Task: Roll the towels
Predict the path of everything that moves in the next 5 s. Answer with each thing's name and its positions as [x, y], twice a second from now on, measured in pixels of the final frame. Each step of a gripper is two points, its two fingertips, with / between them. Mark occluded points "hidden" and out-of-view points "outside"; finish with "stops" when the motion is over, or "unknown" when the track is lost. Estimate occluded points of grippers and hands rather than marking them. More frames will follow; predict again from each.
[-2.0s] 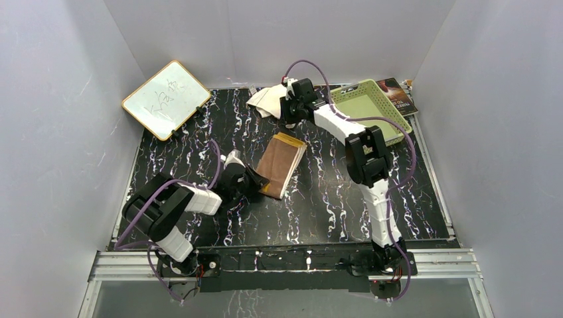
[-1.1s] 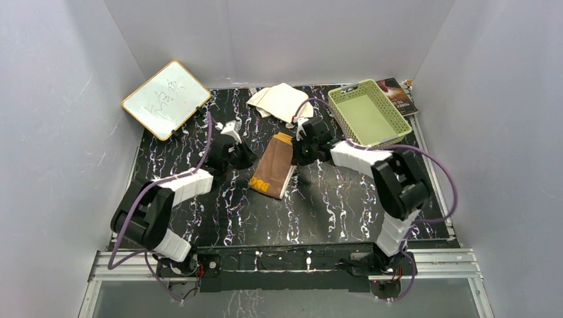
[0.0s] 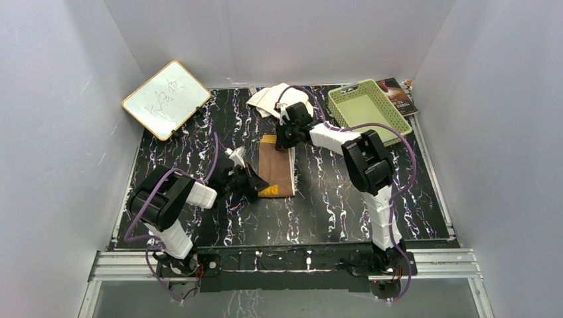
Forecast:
brown and yellow towel: [276, 166] [276, 166] [276, 165] [275, 165] [275, 171] [271, 181] [270, 185] stops
robot's left gripper: [268, 184]/[268, 184] [241, 154]/[257, 152] [226, 168]/[244, 163] [222, 171]/[239, 165] [224, 175]/[240, 169] [228, 176]/[244, 171] [234, 174]/[248, 169] [240, 171]/[251, 168] [251, 172]/[252, 172] [264, 193]/[265, 193] [262, 201]/[262, 201]
robot's right gripper: [276, 148]/[278, 147] [273, 154]/[293, 139] [282, 207]/[285, 183] [272, 194]/[273, 179] [270, 200]/[270, 198] [267, 213]/[268, 212] [264, 205]/[265, 204] [266, 205]/[267, 204] [271, 195]/[273, 193] [271, 199]/[271, 198] [280, 208]/[280, 207]

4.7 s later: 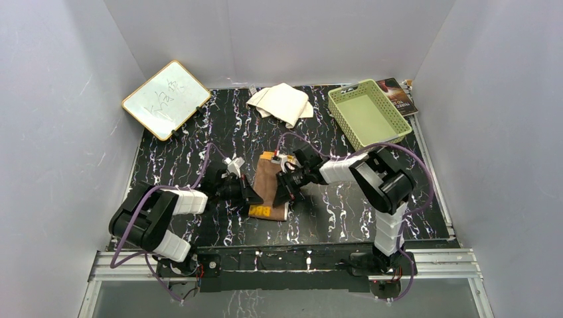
robot's left gripper: [263, 200]/[263, 200] [261, 201]/[262, 201] [261, 200]/[262, 200] [239, 161]/[252, 156] [230, 178]/[244, 170] [225, 179]/[239, 170] [224, 178]/[238, 172] [231, 180]/[242, 176] [243, 185]/[244, 184] [261, 193]/[261, 193] [262, 196]/[262, 196]
robot's right gripper: [273, 205]/[274, 205] [286, 205]/[287, 205] [293, 158]/[312, 149] [268, 212]/[278, 193] [268, 218]/[274, 201] [266, 215]/[267, 210] [268, 206]/[269, 204] [265, 206]/[267, 206] [266, 202]/[268, 202] stops

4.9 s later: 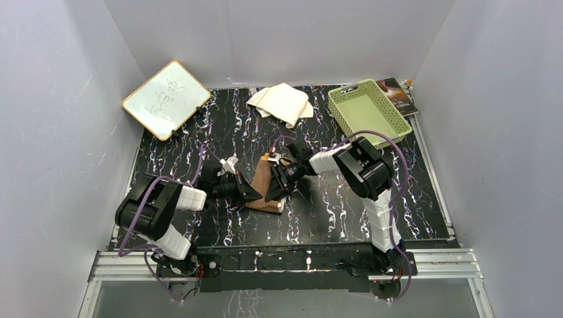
robot's left gripper: [262, 196]/[262, 196] [263, 195]/[263, 194] [265, 195]/[265, 195] [265, 195]/[265, 195] [265, 195]/[266, 195] [265, 195]/[266, 195] [256, 186]/[259, 185] [259, 194]/[260, 193] [263, 171]/[266, 170] [264, 180]/[264, 179] [263, 180]/[264, 179]
robot's right gripper: [266, 200]/[269, 202] [264, 189]/[275, 187] [271, 205]/[280, 186] [271, 210]/[277, 187] [271, 207]/[273, 195] [272, 200]/[273, 198] [271, 193]/[271, 192] [269, 191]/[270, 191] [271, 192]/[271, 192] [272, 193]/[273, 193] [277, 192]/[278, 192]

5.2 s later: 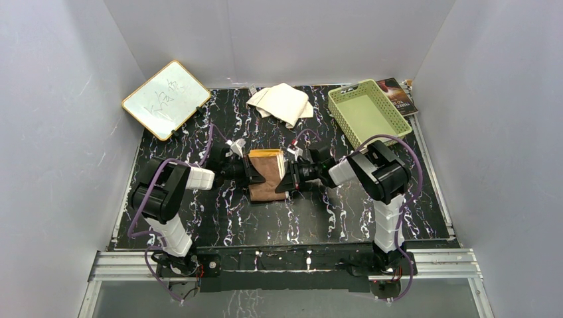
brown and yellow towel: [267, 175] [267, 175] [267, 175] [266, 174] [265, 173] [265, 173] [265, 172] [265, 173] [267, 178] [268, 188] [268, 185]
robot's left gripper: [263, 180]/[264, 179] [260, 165]/[260, 165] [263, 189]/[264, 189] [265, 190]/[265, 190] [265, 191]/[265, 191] [265, 191]/[266, 191] [265, 191]/[266, 191] [266, 191]/[266, 190] [259, 184]/[261, 182] [241, 168]/[244, 166] [245, 174]/[247, 173]
robot's right gripper: [276, 190]/[277, 191] [276, 190]/[277, 190] [275, 189]/[276, 190] [269, 181]/[282, 176] [272, 197]/[286, 172] [279, 208]/[278, 188] [273, 198]/[271, 187] [270, 191]/[270, 188] [265, 202]/[265, 200] stops

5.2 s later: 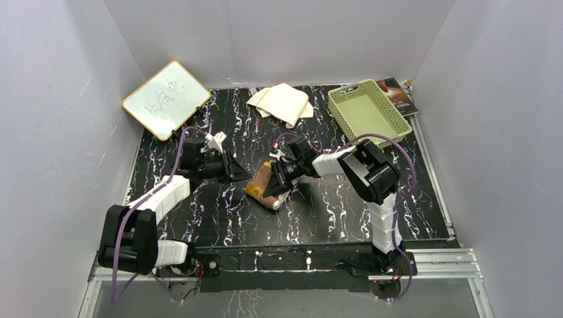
robot's left gripper: [250, 177]/[251, 176] [261, 187]/[263, 186] [261, 186]/[262, 185] [263, 185]/[264, 185] stops
robot's right gripper: [263, 196]/[264, 197] [266, 194]/[267, 195] [266, 192]/[269, 194] [269, 184]/[279, 180] [267, 196]/[277, 188] [273, 195]/[276, 193] [271, 196]/[274, 195] [271, 188]/[284, 178] [262, 209]/[269, 194] [264, 205]/[269, 191] [263, 203]/[268, 189]

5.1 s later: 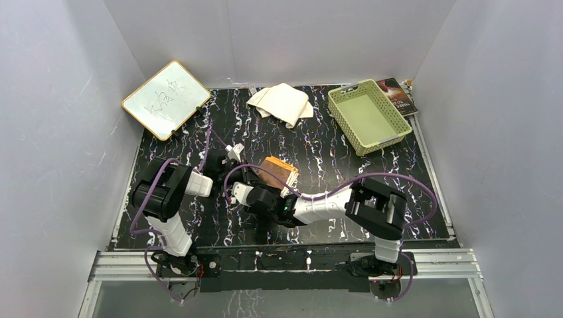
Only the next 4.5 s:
robot's left gripper: [265, 185]/[266, 185] [266, 185]/[266, 184] [253, 180]/[257, 178] [240, 171]/[246, 168] [253, 173]/[257, 172] [266, 182]/[268, 180] stops
robot's right gripper: [263, 201]/[267, 189] [265, 195]/[268, 190] [263, 194]/[265, 190] [269, 191]/[271, 189] [273, 190]/[275, 191] [273, 190]/[275, 191] [274, 180]/[284, 177] [261, 196]/[268, 182] [269, 199]/[275, 186] [272, 189]/[273, 186]

